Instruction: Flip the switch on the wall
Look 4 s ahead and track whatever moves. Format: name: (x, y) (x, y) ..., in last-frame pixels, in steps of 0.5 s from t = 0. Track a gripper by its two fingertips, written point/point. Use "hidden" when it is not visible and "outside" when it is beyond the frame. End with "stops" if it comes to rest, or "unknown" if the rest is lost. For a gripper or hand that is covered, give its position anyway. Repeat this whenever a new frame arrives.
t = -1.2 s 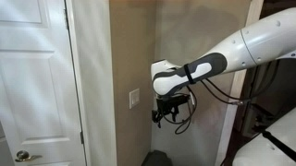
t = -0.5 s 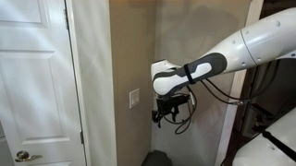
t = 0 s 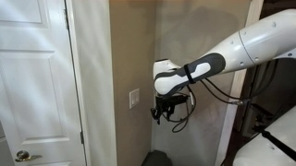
black robot gripper: (169, 121)/(167, 119) (158, 116)/(156, 114) (146, 110)/(145, 108) (141, 107)/(140, 105) (140, 106)/(139, 104) (139, 104)/(138, 103) (137, 103)/(136, 102) (135, 105)/(134, 103) (139, 106)/(138, 104)

